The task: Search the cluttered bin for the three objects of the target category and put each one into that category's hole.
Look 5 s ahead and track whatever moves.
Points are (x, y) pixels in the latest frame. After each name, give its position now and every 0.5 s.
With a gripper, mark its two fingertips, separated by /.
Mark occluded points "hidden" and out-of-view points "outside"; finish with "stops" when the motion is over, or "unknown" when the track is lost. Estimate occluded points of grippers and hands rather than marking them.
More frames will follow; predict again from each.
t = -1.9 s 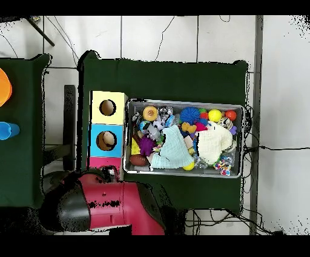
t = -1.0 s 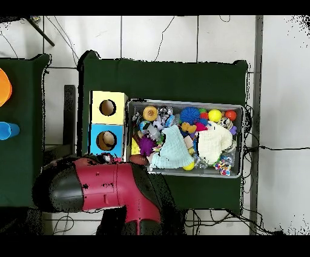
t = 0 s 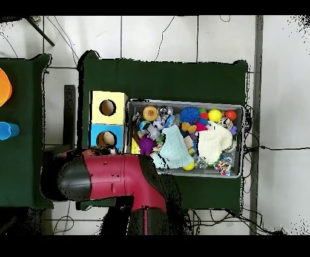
gripper: (103, 152)/(115, 149) (108, 146)/(120, 144) (136, 138)/(148, 138) (155, 134)/(167, 135) (162, 131)/(175, 132) (173, 133)/(186, 135) (190, 140)/(202, 143) (207, 146)/(219, 149) (214, 149)/(225, 152) (209, 151)/(219, 153) (203, 149)/(214, 151)

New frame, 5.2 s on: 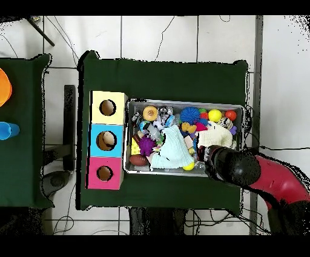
gripper: (202, 150)/(212, 151) (206, 151)/(215, 152) (209, 144)/(219, 146) (214, 135)/(224, 136) (214, 135)/(224, 135) (205, 138)/(215, 138) (202, 141)/(211, 140) (202, 142)/(211, 142) (206, 145)/(215, 145) (208, 146)/(217, 147) (211, 148)/(220, 149)

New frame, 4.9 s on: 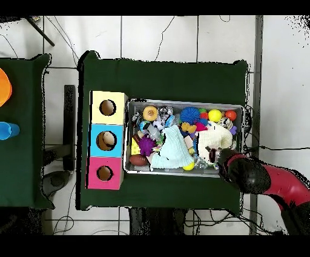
gripper: (210, 148)/(219, 148) (212, 151)/(221, 151) (210, 155)/(219, 154) (209, 156)/(218, 156) (211, 157)/(219, 157) (214, 162)/(222, 162) (214, 164)/(223, 164) (215, 166)/(224, 166) (217, 168)/(225, 168) stops

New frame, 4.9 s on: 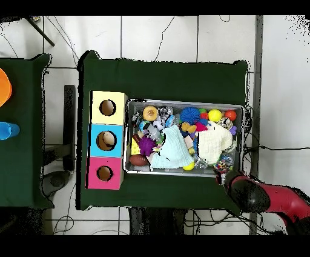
gripper: (218, 170)/(227, 169) (219, 170)/(228, 169) (222, 170)/(225, 170) (225, 171)/(225, 171) (228, 170)/(228, 170) (234, 169)/(234, 169) (233, 166)/(233, 166) (228, 167)/(238, 166) (224, 168)/(234, 167) (213, 171)/(222, 169) (211, 170)/(219, 168)

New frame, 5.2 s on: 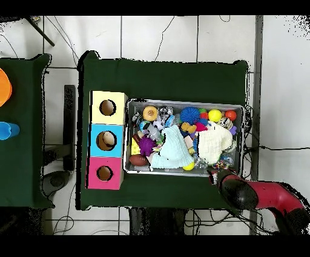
multicolored spotted toy: (221, 167) (221, 167) (220, 167) (220, 167) (222, 167) (224, 166) (226, 166) (227, 167) (228, 169) (227, 173) (225, 173)
gripper: (211, 170)/(219, 168) (211, 170)/(220, 168) (217, 169)/(217, 169) (218, 169)/(218, 169) (220, 169)/(220, 169) (224, 169)/(224, 169) (227, 170)/(227, 170) (229, 170)/(229, 170) (229, 175)/(229, 175) (229, 180)/(229, 180) (227, 178)/(227, 178)

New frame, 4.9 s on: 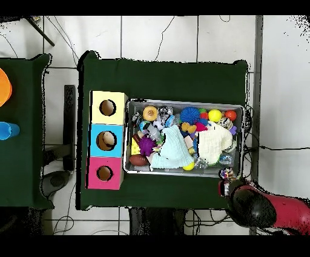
multicolored spotted toy: (226, 174) (221, 169) (210, 163) (197, 162) (188, 163) (179, 164) (169, 161) (157, 159) (147, 160) (139, 163) (131, 168)
gripper: (228, 180)/(228, 180) (222, 174)/(222, 174) (210, 168)/(210, 168) (200, 167)/(200, 167) (191, 169)/(191, 169) (181, 171)/(181, 171) (171, 167)/(171, 167) (160, 166)/(160, 166) (149, 167)/(149, 167) (140, 171)/(140, 171) (132, 176)/(132, 176)

